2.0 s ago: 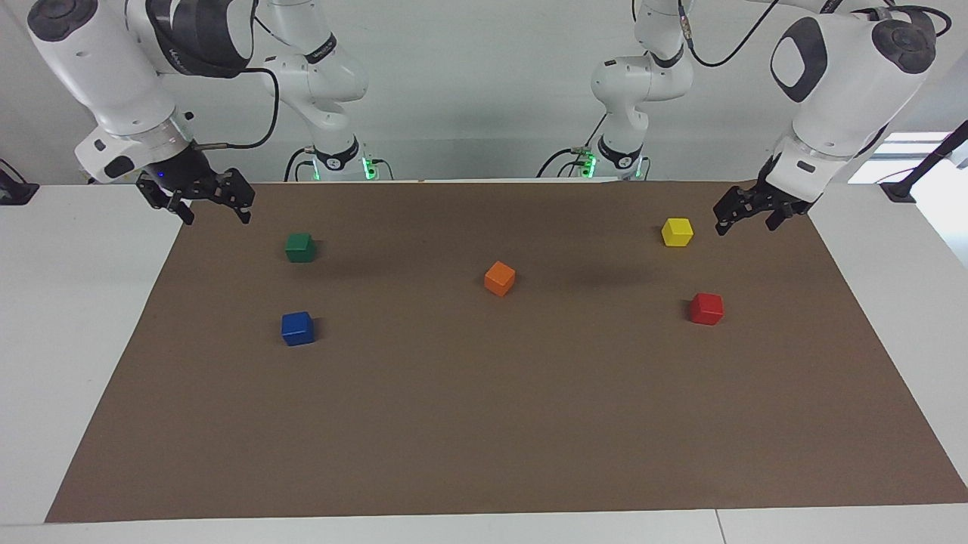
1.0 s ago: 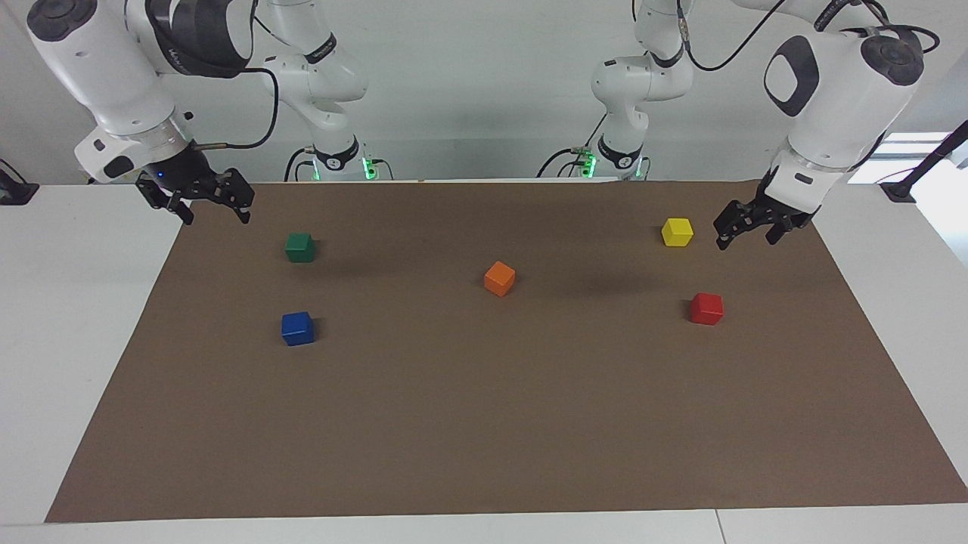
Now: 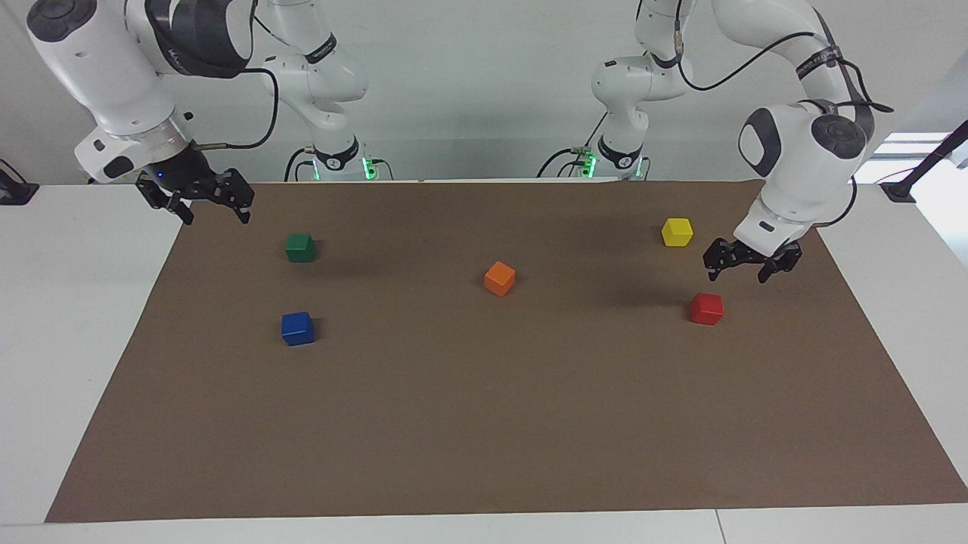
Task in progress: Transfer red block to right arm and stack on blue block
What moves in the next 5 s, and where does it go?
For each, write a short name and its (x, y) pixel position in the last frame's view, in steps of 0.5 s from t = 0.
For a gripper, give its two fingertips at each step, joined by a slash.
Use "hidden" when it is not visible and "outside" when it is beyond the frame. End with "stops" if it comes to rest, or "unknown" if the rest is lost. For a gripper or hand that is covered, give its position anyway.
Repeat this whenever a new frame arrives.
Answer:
red block: (706, 308) (706, 308) (706, 308) (706, 308) (706, 308) (706, 308) (703, 293) (651, 259) (570, 237) (505, 239) (465, 237)
robot's left gripper: (714, 278)/(760, 279) (706, 293)/(749, 294) (693, 300)/(733, 301) (689, 310)/(728, 310) (688, 313)/(727, 314) (692, 314)/(718, 315) (697, 305)/(718, 302) (652, 273)/(664, 259) (559, 252)/(559, 230) (507, 265)/(495, 240) (466, 253)/(453, 229)
robot's right gripper: (192, 220)/(245, 219) (224, 223)/(272, 211) (289, 220)/(313, 190) (335, 245)/(336, 208) (367, 261)/(343, 228) (410, 249)/(386, 227) (436, 246)/(414, 226) (436, 247)/(414, 226) (452, 245)/(430, 225) stops

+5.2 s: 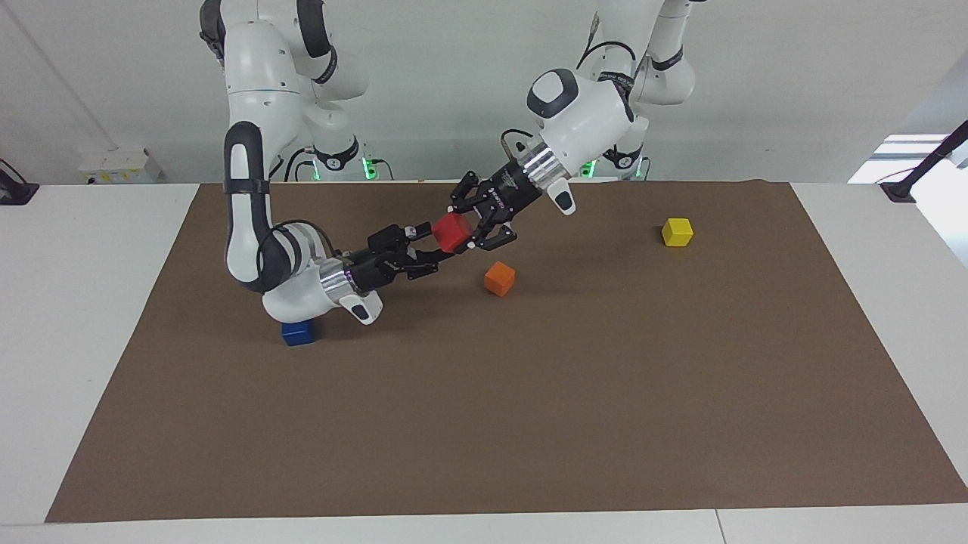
robot's left gripper: (454, 250)/(440, 227) (441, 244)/(429, 222) (444, 251)/(433, 230) (445, 253)/(434, 232) (444, 254)/(435, 233) (445, 254)/(435, 233) (449, 256)/(439, 235) (449, 256)/(440, 234) (448, 254)/(439, 232) (449, 254)/(439, 231) (475, 266)/(460, 229)
robot's right gripper: (453, 248)/(432, 227) (453, 249)/(432, 229) (456, 252)/(436, 232) (457, 254)/(440, 235) (461, 254)/(447, 237) stops

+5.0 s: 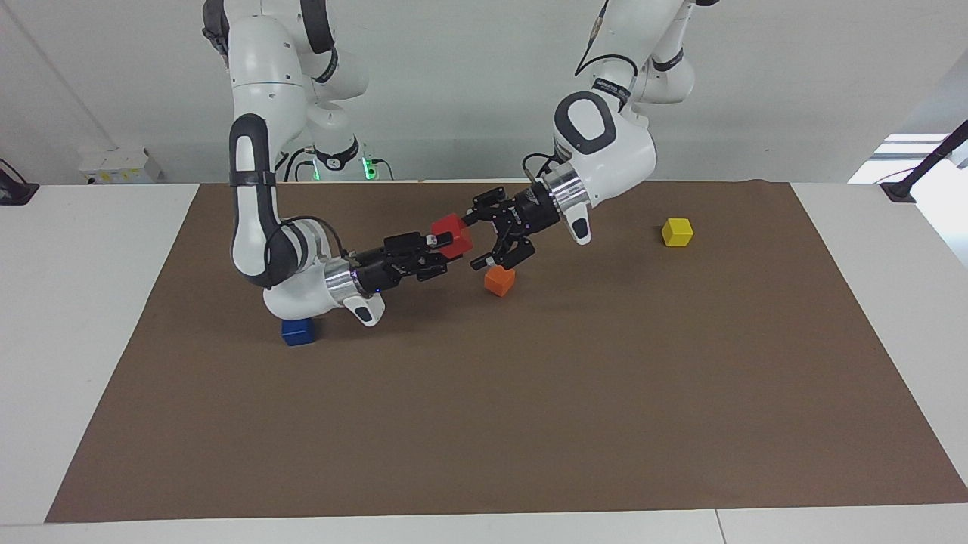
red block: (451, 236) (456, 230) (447, 228) (421, 234) (383, 237) (341, 229) (310, 246) (295, 272) (289, 285) (287, 298) (282, 296)
robot's left gripper: (472, 266)/(457, 229) (571, 285)/(562, 253) (642, 279)/(654, 258) (699, 269)/(726, 252) (709, 246)/(751, 231) (714, 245)/(757, 234) (716, 242)/(761, 231) (716, 244)/(760, 235) (711, 231)/(755, 222) stops
robot's right gripper: (463, 249)/(453, 237) (459, 244)/(450, 232) (452, 248)/(449, 235) (415, 246)/(426, 234) (369, 254)/(390, 248) (326, 232)/(349, 229) (299, 259)/(324, 258) (280, 281)/(306, 277) (277, 301)/(303, 297) (281, 312)/(306, 308) (271, 308)/(296, 304)

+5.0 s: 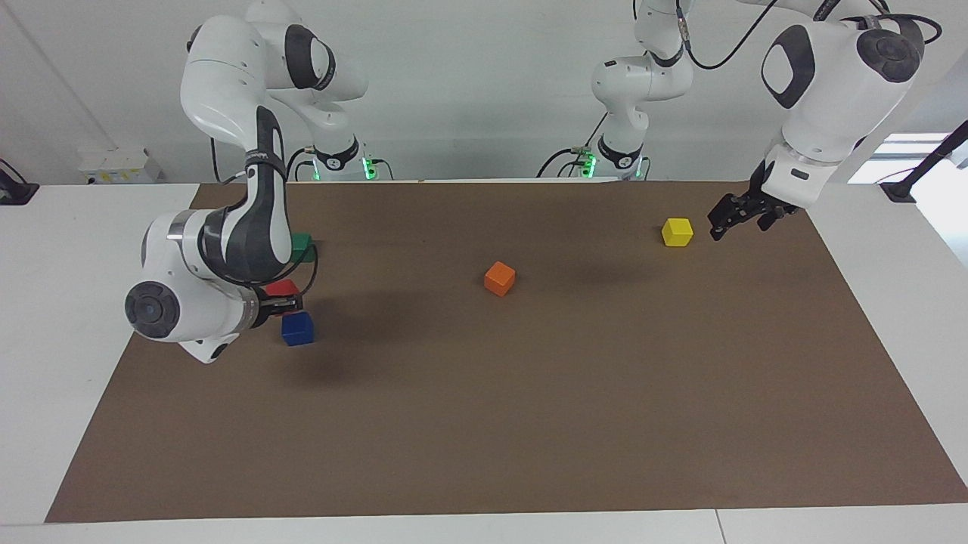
red block: (281, 296) (284, 298) (283, 303) (281, 307) (283, 312) (288, 315) stops
robot's right gripper: (270, 308)/(296, 304) (273, 308)/(298, 305) (271, 313)/(297, 309) (269, 317)/(295, 314) (267, 324)/(293, 320) (276, 324)/(302, 321) stops

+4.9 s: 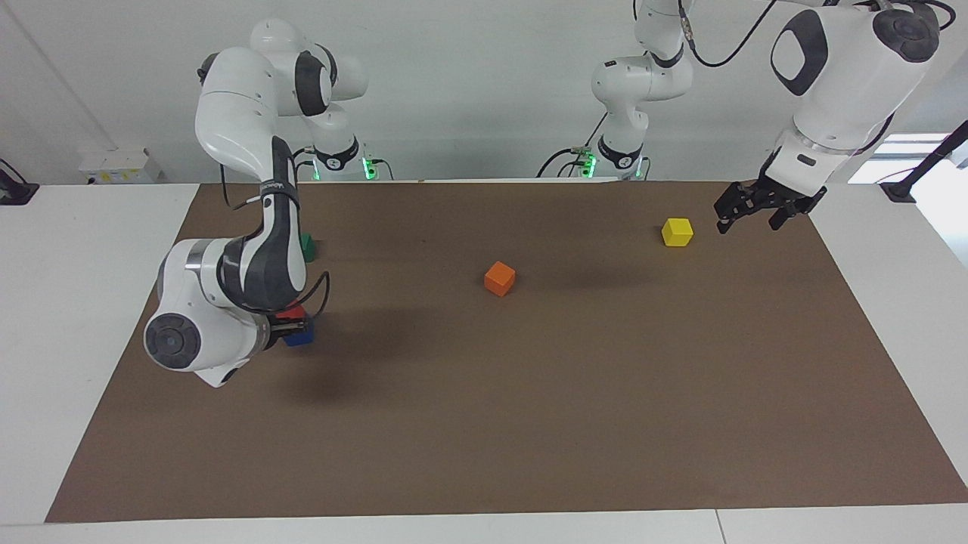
robot's right gripper: (275, 327)/(301, 324) (270, 327)/(296, 324) (270, 327)/(297, 324) (274, 326)/(301, 324) (279, 326)/(305, 324) (275, 327)/(302, 324) (275, 327)/(302, 324) (269, 328)/(307, 325) (263, 328)/(308, 325) (250, 316)/(298, 312) (222, 278)/(276, 274)

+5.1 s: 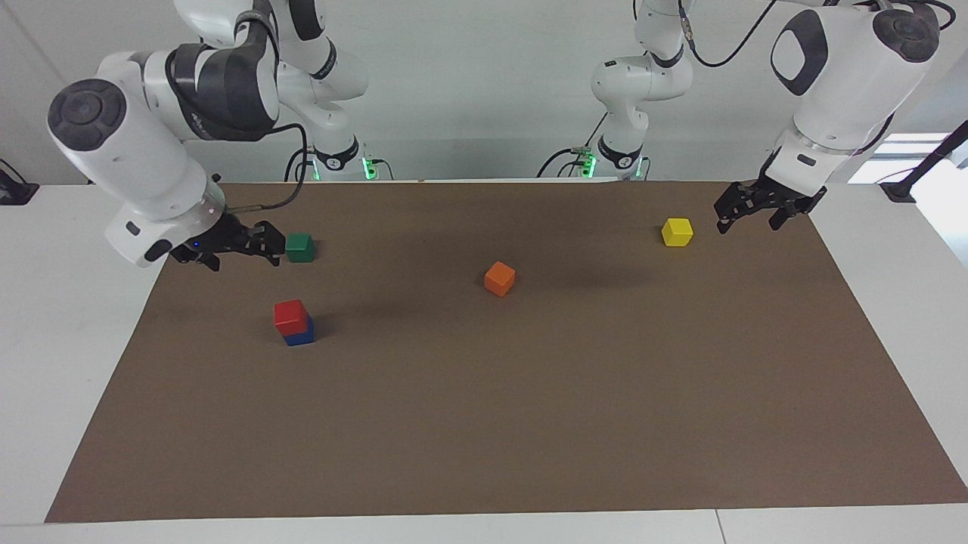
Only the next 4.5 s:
robot's right gripper: (220, 264)/(275, 260) (223, 219)/(276, 214) (198, 225)/(252, 222) (184, 223)/(239, 222) (169, 221)/(223, 221) (173, 219)/(227, 219) (181, 220)/(235, 219) stops

